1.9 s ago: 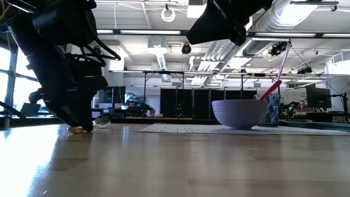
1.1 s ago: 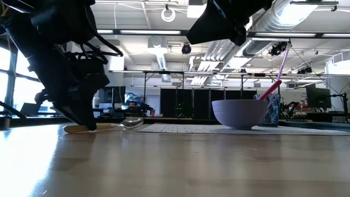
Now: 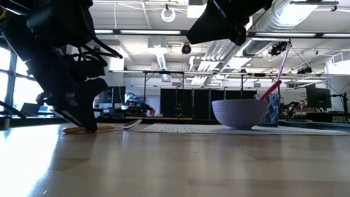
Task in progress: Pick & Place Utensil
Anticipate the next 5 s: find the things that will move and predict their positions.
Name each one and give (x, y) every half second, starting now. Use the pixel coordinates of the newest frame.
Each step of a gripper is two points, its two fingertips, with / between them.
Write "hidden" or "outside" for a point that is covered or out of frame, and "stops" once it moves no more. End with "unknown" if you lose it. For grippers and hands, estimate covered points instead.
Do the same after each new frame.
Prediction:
wooden-handled metal spoon: (102, 127) (106, 127) (118, 116) (136, 101) (176, 77) (210, 72) (224, 90) (232, 101) (225, 104) stops
robot's left gripper: (91, 129)/(97, 130) (93, 130)/(97, 130) (98, 118)/(101, 118) (126, 91)/(129, 90) (165, 69)/(169, 67) (199, 65)/(202, 63) (215, 85)/(218, 83) (217, 96)/(221, 94) (218, 95)/(224, 92) (208, 64)/(215, 58) (173, 34)/(175, 32)
robot's right gripper: (188, 38)/(190, 41) (188, 38)/(190, 41) (188, 42)/(190, 45) (198, 46)/(200, 49) (261, 62)/(259, 65) (304, 60)/(299, 66) (324, 58)/(318, 65) (315, 58)/(309, 64) (312, 57)/(306, 63) (312, 60)/(306, 65) (272, 55)/(268, 58)

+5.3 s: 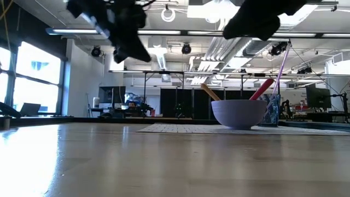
robot's left gripper: (151, 52)/(151, 52) (113, 42)/(113, 42) (111, 44)/(111, 43) (115, 41)/(115, 40) (103, 48)/(102, 48) (82, 40)/(81, 39) (78, 44)/(78, 44) (79, 44)/(79, 44) (84, 43)/(84, 42) (86, 40)/(86, 40) (86, 45)/(86, 45)
robot's right gripper: (228, 33)/(227, 36) (192, 16)/(192, 16) outside outside outside outside outside (288, 20)/(288, 20) (273, 39)/(272, 40) stops

